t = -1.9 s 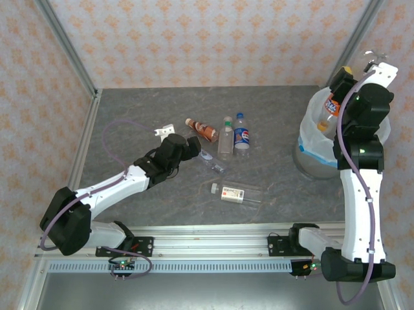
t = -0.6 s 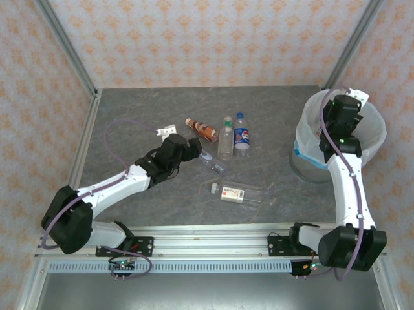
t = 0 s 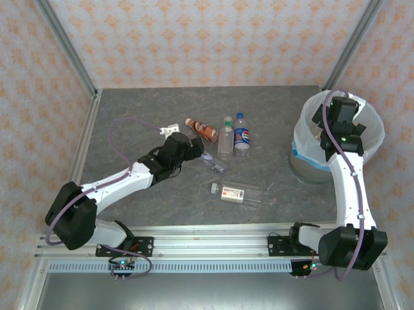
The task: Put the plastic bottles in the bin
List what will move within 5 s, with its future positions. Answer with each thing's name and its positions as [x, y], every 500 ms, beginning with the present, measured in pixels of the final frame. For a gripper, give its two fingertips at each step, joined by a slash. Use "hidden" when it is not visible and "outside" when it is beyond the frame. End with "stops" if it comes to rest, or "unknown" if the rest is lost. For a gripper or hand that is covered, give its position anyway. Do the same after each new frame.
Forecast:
robot's left gripper: [176, 147]/[198, 142] [176, 146]/[198, 141] [174, 148]/[196, 141] [170, 149]/[192, 142] [165, 154]/[185, 145] [162, 159]/[181, 148] [161, 160]/[181, 149] [162, 162]/[181, 151] [162, 162]/[181, 151] [164, 162]/[184, 151] [169, 153]/[190, 148]
robot's right gripper: [327, 112]/[353, 126] [318, 108]/[344, 119] [277, 106]/[306, 106] [242, 148]/[263, 134] [233, 184]/[245, 164] [233, 201]/[239, 179] [234, 206]/[238, 186] [235, 203]/[237, 186] [235, 199]/[237, 185] [235, 197]/[236, 183] [235, 192]/[238, 178]

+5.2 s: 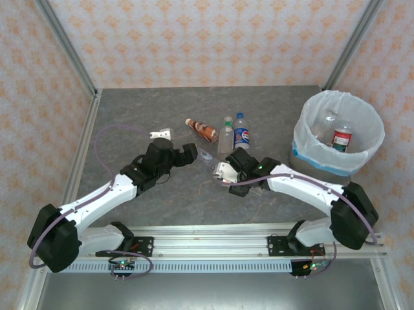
clear bottle with white label: [239, 183] [235, 169] [230, 154] [235, 134] [255, 116] [289, 102] [330, 98] [344, 105] [345, 112] hidden hidden
robot's left gripper: [172, 151]/[193, 147] [176, 145]/[196, 144] [182, 142]/[202, 142] [189, 141]/[208, 142] [202, 142]/[221, 143] [205, 140]/[224, 141] [205, 140]/[224, 141] [205, 141]/[224, 141] [203, 141]/[222, 142] [200, 141]/[220, 141] [198, 141]/[218, 141]
robot's right gripper: [234, 188]/[239, 173] [227, 172]/[235, 157] [223, 153]/[235, 141] [231, 138]/[246, 130] [248, 115]/[264, 111] [279, 97]/[298, 96] [325, 89]/[345, 94] [336, 103]/[356, 108] [342, 115]/[361, 118] [335, 120]/[364, 126] [330, 119]/[359, 125]

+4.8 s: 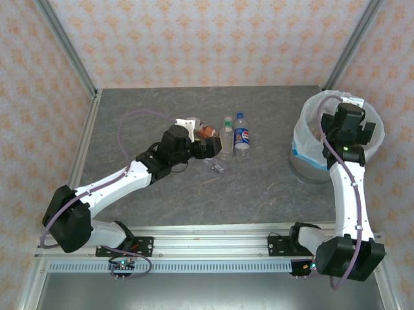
small clear bottle with white cap: [209, 160] [209, 160] [209, 160] [209, 160] [209, 160] [209, 160] [208, 160] [207, 161] [206, 159] [206, 148] [209, 139]
robot's left gripper: [200, 141]/[220, 141] [189, 144]/[210, 140] [186, 150]/[206, 143] [186, 156]/[205, 147] [185, 158]/[205, 147] [188, 158]/[206, 146] [188, 160]/[203, 149] [190, 158]/[200, 152] [190, 149]/[200, 143] [191, 133]/[202, 129] [203, 124]/[214, 121]
robot's right gripper: [335, 119]/[365, 125] [323, 116]/[353, 122] [306, 113]/[336, 116] [274, 110]/[301, 107] [241, 130]/[264, 123] [240, 136]/[262, 132] [239, 135]/[262, 131] [239, 137]/[262, 133] [241, 136]/[263, 138] [228, 135]/[246, 137] [206, 148]/[220, 146]

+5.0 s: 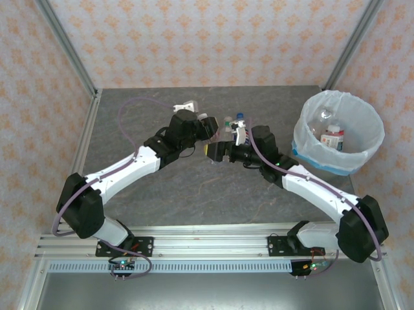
small clear bottle with white cap: [209, 139] [211, 136] [210, 136] [215, 136] [219, 134] [231, 127] [254, 116] [288, 107] [326, 105] [349, 106] hidden
robot's left gripper: [203, 124]/[214, 121] [206, 120]/[216, 118] [205, 120]/[216, 118] [205, 121]/[223, 117] [202, 116]/[219, 110] [185, 118]/[203, 111] [180, 125]/[199, 117] [180, 130]/[200, 122] [181, 131]/[201, 123] [183, 129]/[203, 122] [183, 129]/[203, 122]
robot's right gripper: [206, 147]/[220, 145] [200, 151]/[211, 149] [202, 150]/[209, 149] [206, 149]/[213, 148] [209, 146]/[217, 145] [220, 139]/[228, 139] [241, 125]/[250, 125] [270, 114]/[280, 116] [310, 113]/[320, 118] [335, 111]/[344, 118] [331, 115]/[350, 130]

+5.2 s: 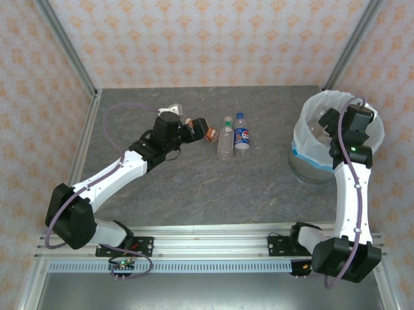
robot's left gripper: [184, 130]/[204, 123] [186, 131]/[206, 125] [188, 132]/[208, 126] [187, 133]/[208, 126] [191, 138]/[210, 126] [198, 140]/[215, 126] [203, 140]/[217, 128] [205, 142]/[216, 133] [203, 145]/[214, 139] stops
robot's right gripper: [332, 116]/[354, 132] [332, 115]/[355, 132] [310, 109]/[333, 121] [267, 112]/[292, 113] [243, 119]/[269, 115] [244, 124]/[269, 120] [249, 124]/[276, 120] [251, 128]/[277, 124] [250, 130]/[276, 126] [248, 126]/[273, 125] [241, 132]/[264, 133]

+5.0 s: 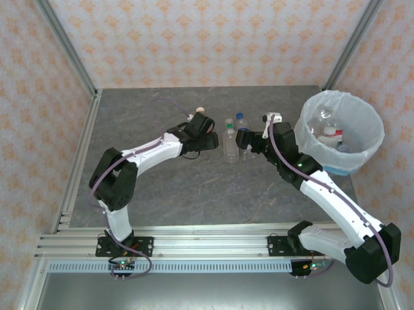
brown coffee bottle: [204, 127] [209, 129] [217, 133] [224, 137] [229, 139] [233, 140] [238, 141] [242, 139] [254, 134] [283, 122] [320, 110]
robot's left gripper: [202, 143]/[214, 141] [205, 147]/[216, 148] [215, 148]/[224, 152] [222, 151]/[229, 156] [224, 150]/[232, 157] [220, 147]/[234, 156] [211, 141]/[228, 150] [182, 130]/[203, 129] [175, 136]/[195, 130] [176, 139]/[196, 133] [179, 136]/[200, 130]
robot's right gripper: [241, 132]/[264, 133] [238, 125]/[260, 129] [221, 117]/[240, 122] [224, 115]/[238, 122] [228, 115]/[233, 118] [232, 117]/[237, 120] [238, 114]/[244, 117] [242, 113]/[248, 115] [259, 105]/[266, 107] [298, 93]/[306, 96] [342, 82]/[352, 88]

